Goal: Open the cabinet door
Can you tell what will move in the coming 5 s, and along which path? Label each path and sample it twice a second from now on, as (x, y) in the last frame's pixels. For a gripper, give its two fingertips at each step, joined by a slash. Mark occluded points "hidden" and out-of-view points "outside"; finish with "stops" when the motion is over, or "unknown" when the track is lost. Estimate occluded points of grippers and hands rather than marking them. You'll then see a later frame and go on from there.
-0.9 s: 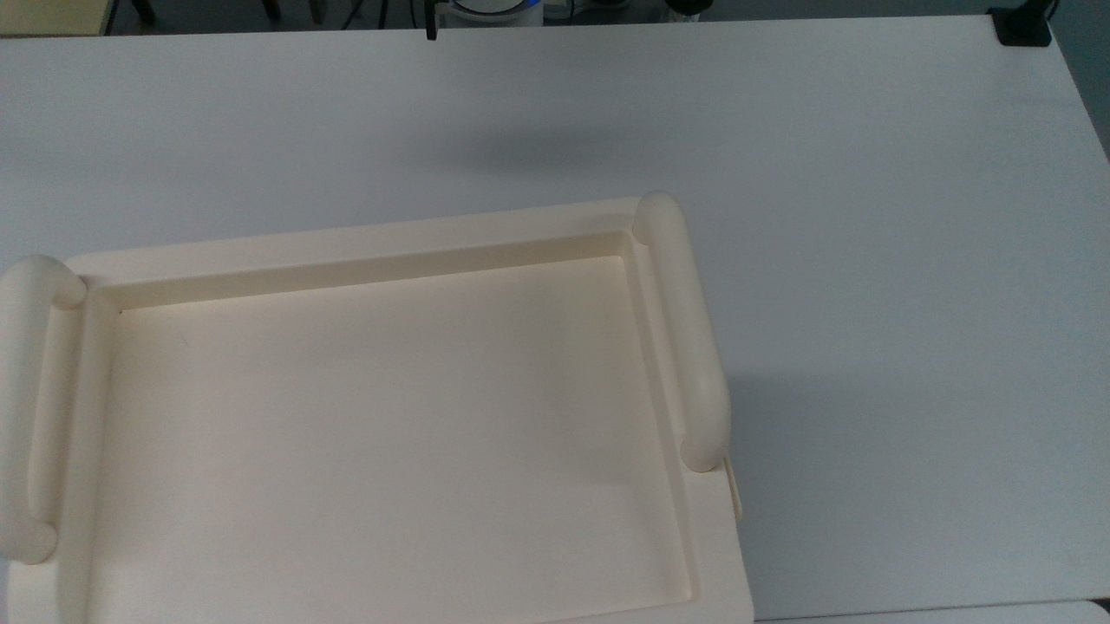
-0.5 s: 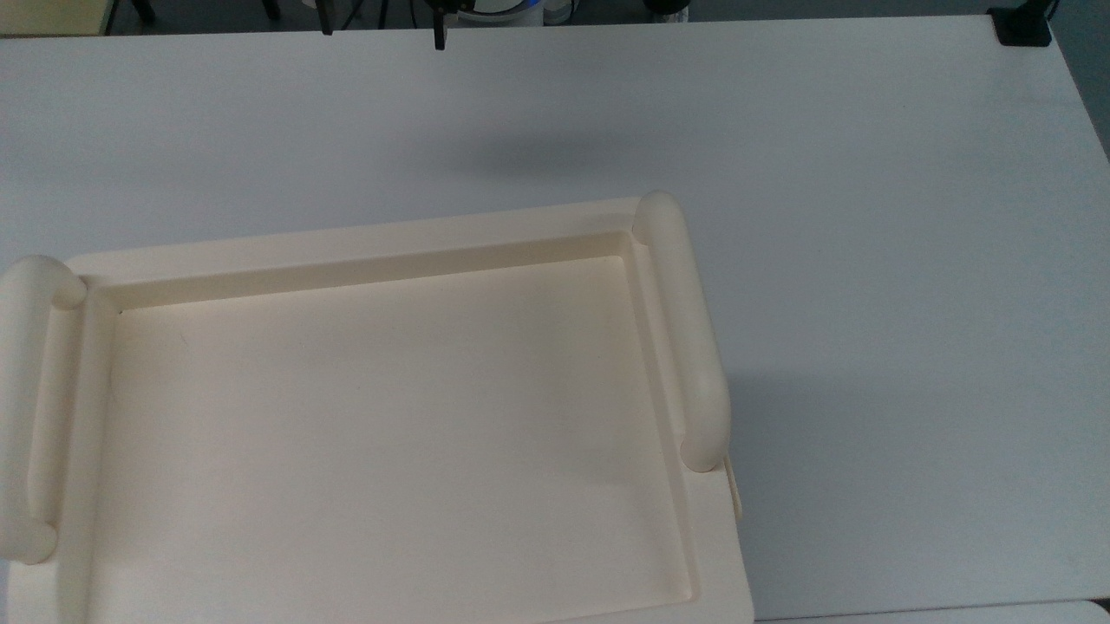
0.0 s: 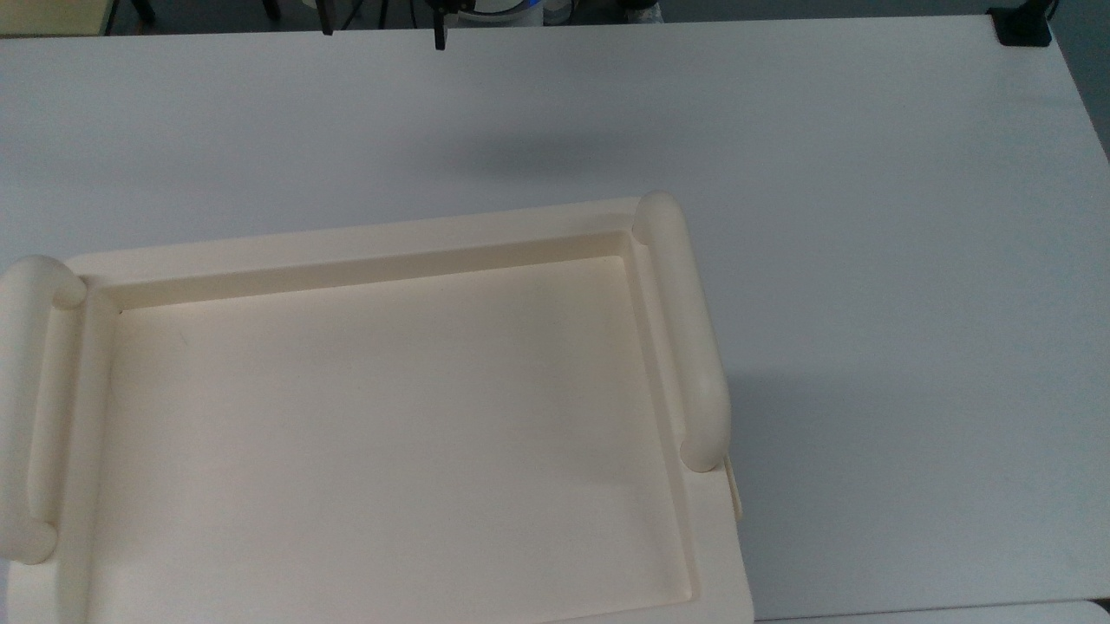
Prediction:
gripper: (332, 13)/(436, 25) (349, 53)/(453, 61) (391, 106)/(504, 107) (443, 216)/(526, 212) (491, 227)/(566, 221) (525, 256)/(594, 248) (544, 265)/(598, 259) (556, 277)/(598, 272) (557, 278)/(585, 275) (550, 276)/(578, 273) (543, 255)/(571, 251)

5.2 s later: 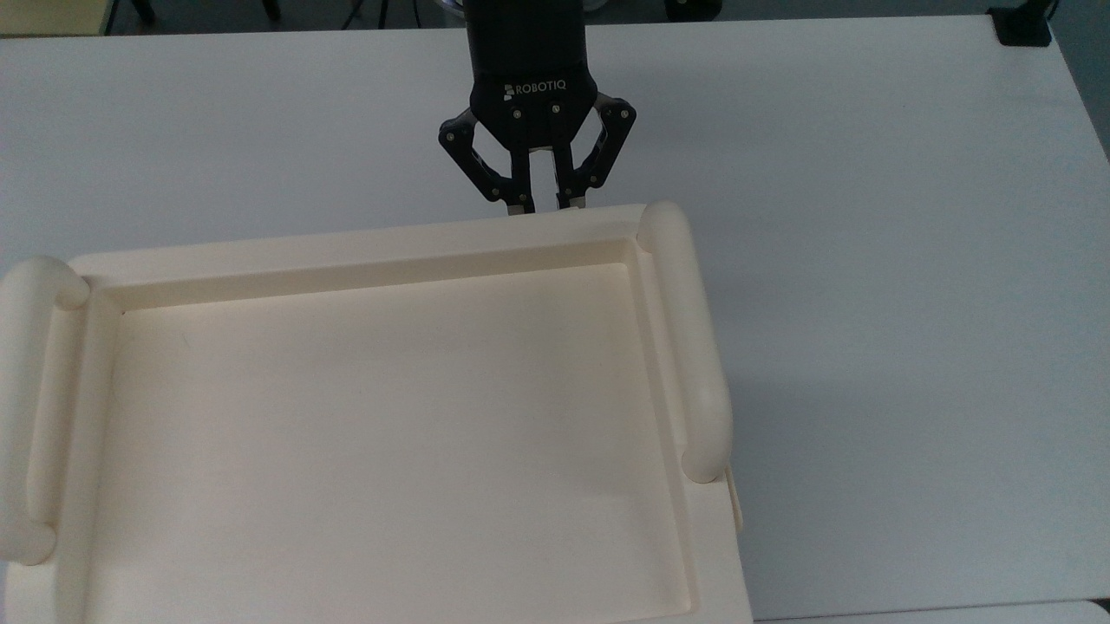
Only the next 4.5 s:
cream cabinet door: hidden (401, 272) (356, 226) (296, 185) (257, 173) stops
gripper: (539, 247)/(566, 243) (520, 219)/(551, 214) (381, 148)/(485, 129) (231, 58)/(341, 44) (118, 8)/(231, 8) outside outside outside (363, 12)/(466, 1) unknown

